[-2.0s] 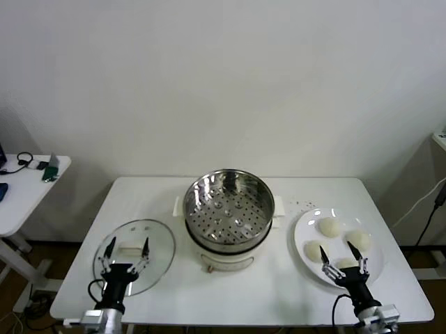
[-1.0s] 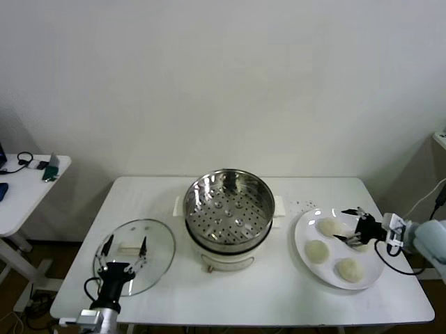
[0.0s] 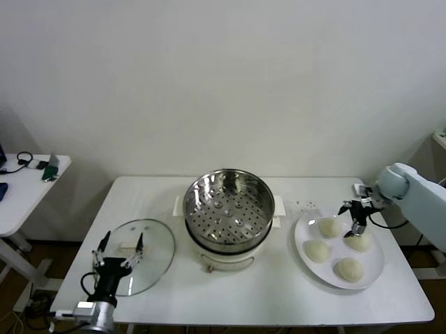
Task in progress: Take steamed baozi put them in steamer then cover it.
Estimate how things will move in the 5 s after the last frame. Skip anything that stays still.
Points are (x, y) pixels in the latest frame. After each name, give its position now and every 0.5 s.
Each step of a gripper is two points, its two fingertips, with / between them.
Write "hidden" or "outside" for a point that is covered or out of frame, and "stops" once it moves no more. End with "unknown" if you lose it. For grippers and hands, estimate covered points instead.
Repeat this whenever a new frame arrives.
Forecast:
white baozi: (330, 227) (330, 227) (330, 227) (329, 225) (325, 211) (304, 181) (264, 167) (233, 180) (227, 194) stops
robot's right gripper: (337, 215)/(342, 238) (329, 217)/(336, 238) (329, 220)/(336, 240) (327, 219)/(333, 237) (325, 204)/(332, 222) (295, 167)/(309, 184) (245, 159)/(265, 170) (219, 181)/(240, 187) (217, 193)/(238, 197) (217, 190)/(242, 194) (237, 167)/(260, 180)

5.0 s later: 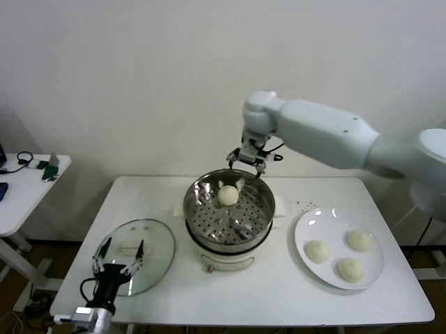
white baozi: (316, 251) (316, 251) (316, 251) (316, 251) (316, 251) (315, 248) (313, 207) (271, 164) (247, 183) (223, 203) (209, 215)
robot's left gripper: (109, 238)/(140, 241) (109, 238)/(140, 240) (108, 238)/(140, 240) (111, 241)/(142, 243) (110, 241)/(142, 243) (110, 240)/(141, 242) (114, 238)/(145, 240) (117, 234)/(148, 235) (120, 237)/(151, 239) (114, 236)/(145, 238) (112, 234)/(143, 235)
robot's right gripper: (237, 167)/(260, 180) (292, 181)/(305, 205) (318, 226)/(327, 251) (317, 238)/(324, 262) (314, 242)/(320, 264) (314, 239)/(318, 258) (310, 194)/(313, 213) (265, 157)/(267, 176) (223, 173)/(226, 193) (207, 199)/(210, 218) (207, 205)/(212, 228)

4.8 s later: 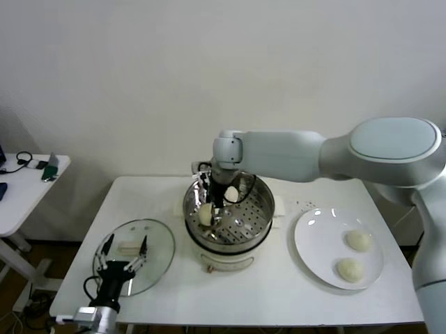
white baozi: (350, 269) (350, 269) (350, 269) (350, 269) (350, 269) (350, 269) (349, 269) (343, 253) (314, 230) (270, 209) (241, 207)
robot's left gripper: (112, 235)/(144, 237) (112, 234)/(143, 236) (113, 235)/(144, 237) (110, 237)/(141, 238) (108, 241)/(140, 242) (107, 243)/(139, 244) (107, 243)/(139, 244) (108, 242)/(140, 244) (107, 242)/(139, 243) (106, 245)/(138, 246) (105, 247)/(136, 248)
robot's right gripper: (207, 207)/(211, 227) (209, 199)/(215, 222) (255, 184)/(264, 208) (312, 210)/(324, 235) (339, 245)/(351, 271) (344, 254)/(355, 281) (346, 259)/(355, 282) (341, 249)/(351, 271) (305, 195)/(322, 212) (252, 178)/(274, 189) (223, 209)/(247, 215)

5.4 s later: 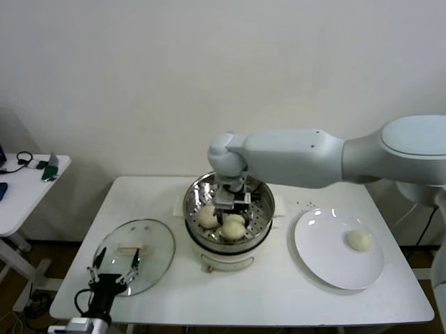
white baozi: (358, 240) (358, 240) (358, 240) (358, 240) (358, 240) (358, 240) (359, 240) (357, 235) (333, 202) (291, 179) (254, 178)
robot's left gripper: (104, 248)/(136, 249) (105, 248)/(136, 249) (105, 246)/(137, 247) (108, 241)/(140, 242) (104, 238)/(137, 239) (104, 239)/(136, 240) (104, 240)/(136, 240) (104, 240)/(137, 241) (108, 239)/(140, 240) (115, 233)/(147, 235) (114, 233)/(145, 235)
robot's right gripper: (221, 227)/(245, 231) (218, 226)/(247, 231) (237, 192)/(263, 203) (301, 181)/(317, 203) (342, 211)/(352, 234) (355, 227)/(364, 250) (356, 232)/(364, 254) (356, 232)/(363, 251) (335, 199)/(339, 217) (286, 157)/(288, 175) (252, 174)/(254, 193)

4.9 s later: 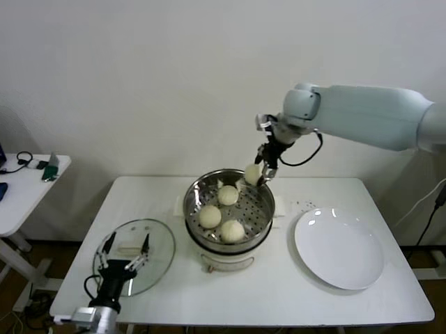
white baozi: (254, 175) (252, 192) (249, 210) stops
robot's left gripper: (114, 233)/(146, 235) (112, 233)/(144, 235) (112, 233)/(143, 234) (110, 232)/(142, 234) (108, 227)/(140, 230) (109, 227)/(142, 230) (101, 228)/(133, 238) (106, 232)/(124, 248) (124, 240)/(133, 256) (129, 237)/(135, 253) (129, 229)/(134, 245)
robot's right gripper: (255, 168)/(258, 187) (248, 192)/(251, 211) (250, 199)/(255, 221) (250, 187)/(255, 210) (259, 160)/(260, 186) (279, 144)/(268, 168) (311, 140)/(289, 158) (346, 164)/(318, 172) (374, 196)/(345, 200) (389, 210)/(359, 213) (389, 214)/(359, 216)

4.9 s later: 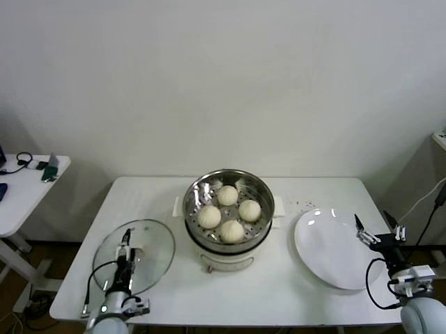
glass lid with white handle: (134, 257) (134, 257) (132, 256) (119, 245) (104, 230) (123, 205) (172, 195) (214, 198) (229, 204) stops
robot's left gripper: (129, 231)/(134, 246) (128, 223)/(133, 239) (132, 228)/(134, 234) (129, 226)/(130, 227) (104, 211)/(105, 213) (109, 175)/(110, 177) (166, 164)/(166, 166) (215, 168)/(215, 170) (230, 175)/(230, 177) (230, 178)/(231, 180) (228, 179)/(228, 181)
robot's right gripper: (390, 213)/(359, 216) (389, 216)/(358, 219) (385, 217)/(355, 220) (384, 216)/(355, 219) (376, 213)/(348, 217) (364, 209)/(336, 214) (361, 212)/(334, 217) (366, 214)/(339, 219) stops

